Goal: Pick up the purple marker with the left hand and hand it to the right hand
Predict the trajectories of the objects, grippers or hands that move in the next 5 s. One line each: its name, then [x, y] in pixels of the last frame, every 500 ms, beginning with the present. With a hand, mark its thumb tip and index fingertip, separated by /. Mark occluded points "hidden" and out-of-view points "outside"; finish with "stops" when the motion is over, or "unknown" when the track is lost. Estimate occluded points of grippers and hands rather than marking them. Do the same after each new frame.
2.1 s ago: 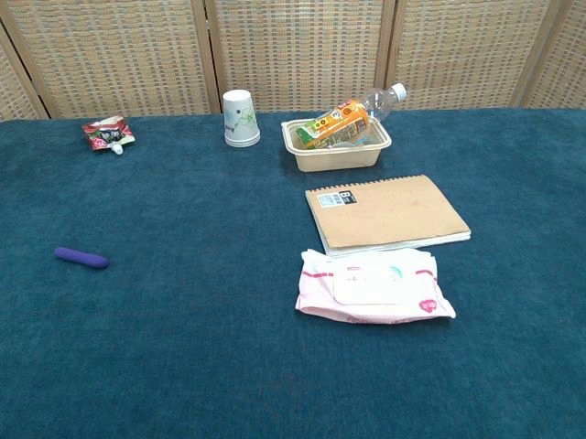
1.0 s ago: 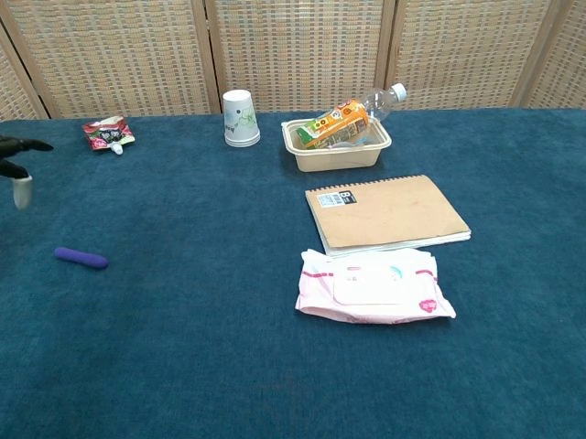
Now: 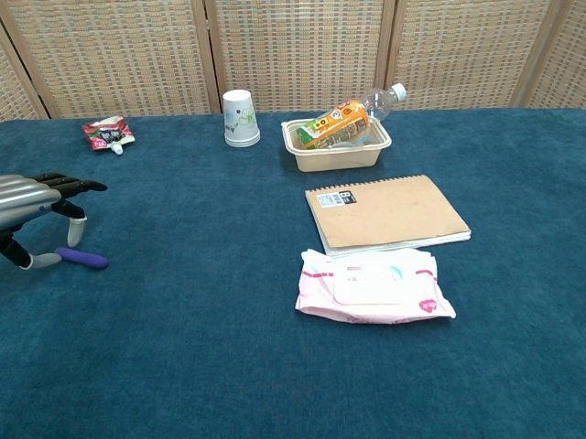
purple clay stick: [81, 258] [81, 258] [81, 258] [82, 257] [79, 257] [79, 247] [105, 220] [184, 188] [308, 168] [357, 139] [370, 127]
left robot hand: [60, 257]/[72, 245] [63, 257]/[74, 246] [66, 258]/[76, 248] [68, 256]/[76, 248] [67, 257]/[72, 249] [66, 249]/[72, 240] [94, 226]/[100, 216] [177, 201]/[179, 189] [299, 186]/[298, 174] [348, 166]/[345, 153] [365, 160]/[359, 148]
right robot hand: outside outside outside outside outside outside outside outside outside [512, 128]/[470, 71] [461, 123]/[429, 76]

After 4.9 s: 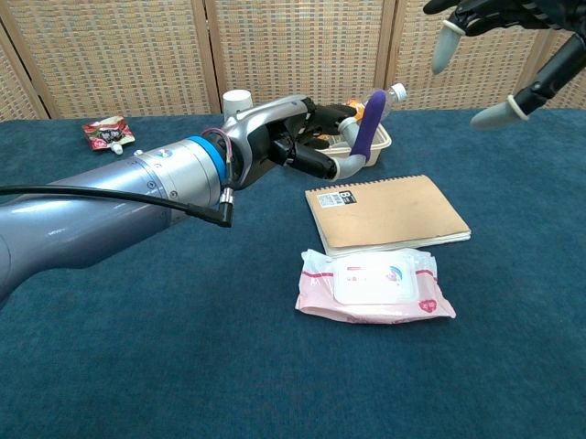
purple clay stick: [369, 126] [373, 129] [373, 132] [374, 137] [374, 140] [371, 137] [373, 137] [376, 140] [376, 139] [377, 136] [377, 129]
left robot hand: [364, 159]/[358, 147] [368, 161]/[362, 150] [368, 164]/[362, 153] [370, 168]/[363, 157] [371, 171]/[364, 161] [369, 168]/[363, 158] [370, 171]/[363, 161] [369, 172]/[363, 162] [368, 170]/[362, 160] [366, 166]/[360, 156] [342, 158]/[338, 149]
right robot hand: [472, 123]/[436, 72] [418, 120]/[400, 90] [396, 122]/[380, 99] [386, 119]/[375, 102] [380, 123]/[367, 106] [373, 123]/[364, 107] [375, 117]/[369, 105] [384, 121]/[378, 111] [385, 121]/[383, 112] [390, 120]/[390, 112] [411, 110]/[411, 102]

